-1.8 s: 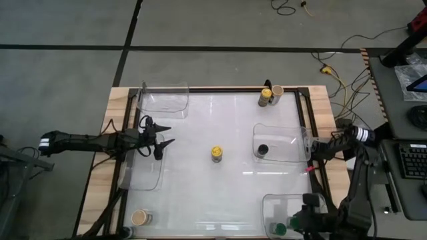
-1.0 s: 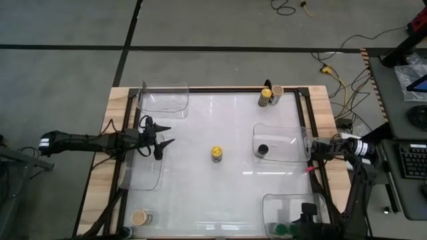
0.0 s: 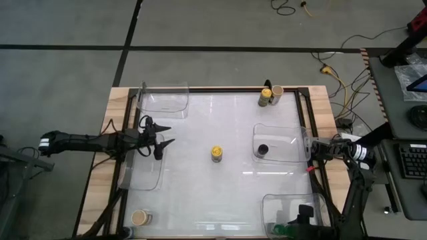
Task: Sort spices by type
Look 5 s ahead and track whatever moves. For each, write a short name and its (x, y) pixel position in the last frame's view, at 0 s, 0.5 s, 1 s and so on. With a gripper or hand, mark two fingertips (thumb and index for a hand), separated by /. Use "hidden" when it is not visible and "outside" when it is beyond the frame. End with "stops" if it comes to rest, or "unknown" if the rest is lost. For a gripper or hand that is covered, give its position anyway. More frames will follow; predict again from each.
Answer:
robot's right gripper: (289, 238)/(289, 226) outside/(290, 226) (278, 224)/(281, 206) (274, 215)/(275, 199) (273, 222)/(272, 206) (272, 224)/(271, 208) (272, 224)/(270, 209) (287, 221)/(287, 205) (286, 222)/(286, 207) (286, 220)/(286, 203) (277, 204)/(278, 188)

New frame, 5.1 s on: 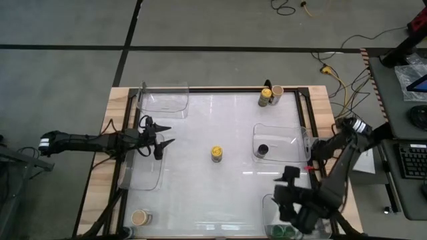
robot's left gripper: (172, 129)/(175, 139) (172, 129)/(175, 139) (172, 129)/(175, 139) (172, 129)/(175, 139) (171, 122)/(175, 133) (170, 120)/(173, 128) (181, 121)/(181, 130) (200, 138)/(203, 146) (207, 141)/(215, 147) (209, 144)/(219, 152) (211, 145)/(223, 152)
robot's right gripper: (272, 198)/(274, 182) (249, 179)/(251, 166) (226, 175)/(229, 162) (220, 171)/(222, 155) (220, 169)/(220, 155) (222, 162)/(222, 150) (234, 153)/(234, 139) (248, 149)/(249, 135) (254, 151)/(254, 138) (256, 153)/(256, 139) (261, 161)/(259, 147)

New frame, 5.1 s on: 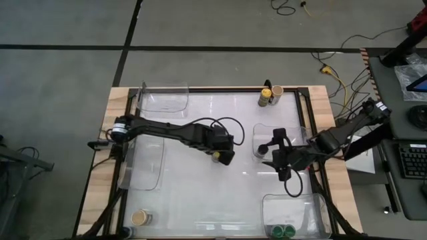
robot's left gripper: (212, 144)/(224, 152) (211, 137)/(222, 147) (217, 135)/(226, 147) (215, 143)/(226, 154) (209, 146)/(221, 155) (211, 145)/(223, 154) (209, 147)/(222, 154) (210, 150)/(223, 153) stops
robot's right gripper: (262, 161)/(260, 148) (266, 162)/(264, 148) (268, 162)/(266, 148) (268, 162)/(266, 148) (270, 167)/(268, 152) (271, 168)/(269, 154) (271, 169)/(269, 153) (272, 169)/(270, 155) (273, 172)/(271, 158) stops

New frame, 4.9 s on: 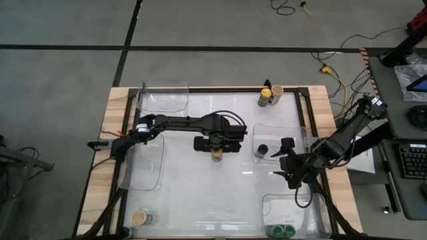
yellow-lidded spice jar: (217, 154) hidden hidden hidden hidden hidden hidden hidden hidden hidden (178, 109)
human hand: outside outside outside outside outside (130, 237)/(128, 233) (141, 232)/(142, 225) (147, 231)/(149, 223) (150, 235)/(150, 228) (152, 236)/(152, 229) (153, 237)/(153, 230)
robot's left gripper: (212, 151)/(221, 151) (207, 135)/(213, 141) (202, 115)/(205, 124) (164, 88)/(167, 97) (165, 84)/(166, 92) (166, 86)/(167, 94) (172, 90)/(172, 97) (175, 93)/(175, 100) (175, 97)/(175, 105) (179, 100)/(178, 108) (180, 101)/(179, 110)
robot's right gripper: (273, 172)/(271, 158) (272, 174)/(270, 161) (267, 170)/(266, 156) (254, 147)/(257, 135) (252, 145)/(255, 134) (249, 148)/(252, 138) (248, 151)/(251, 140) stops

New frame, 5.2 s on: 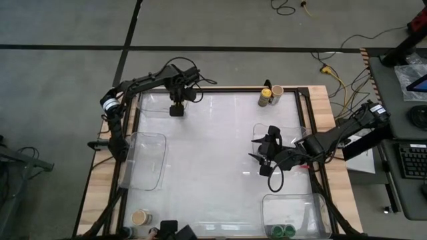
robot's left gripper: (179, 101)/(179, 110) (178, 100)/(178, 109) (178, 100)/(179, 110) (177, 99)/(179, 110) (182, 90)/(185, 102) (192, 105)/(194, 114) (206, 110)/(206, 112) (218, 135)/(218, 136) (221, 164)/(220, 165) (215, 168)/(214, 169) (211, 169)/(211, 170)
robot's right gripper: (249, 153)/(251, 142) (249, 153)/(251, 142) (249, 153)/(251, 142) (249, 153)/(251, 142) (248, 150)/(251, 138) (248, 151)/(252, 138) (257, 122)/(264, 112) (259, 102)/(270, 96) (257, 100)/(270, 99) (259, 92)/(271, 97) (258, 90)/(269, 97)

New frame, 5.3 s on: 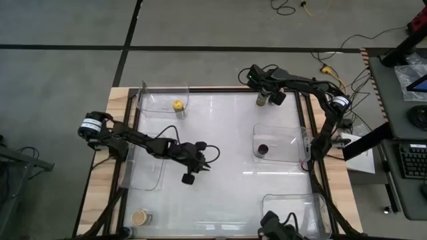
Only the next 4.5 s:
yellow-lidded spice jar: (264, 97) (263, 96) (263, 95) hidden hidden hidden (213, 140) stops
robot's left gripper: (210, 169)/(210, 171) (210, 170)/(210, 171) (207, 169)/(207, 170) (196, 147)/(196, 149) (188, 134)/(188, 137) (188, 133)/(189, 138) (187, 133)/(189, 139) (196, 126)/(200, 136) (201, 118)/(212, 127) (204, 123)/(217, 132)
robot's right gripper: (258, 89)/(269, 96) (259, 90)/(268, 95) (256, 88)/(265, 90) (230, 110)/(239, 107) (215, 136)/(223, 133) (208, 138)/(217, 136) (206, 136)/(219, 133) (224, 120)/(237, 110) (246, 121)/(257, 109) (255, 121)/(266, 108)

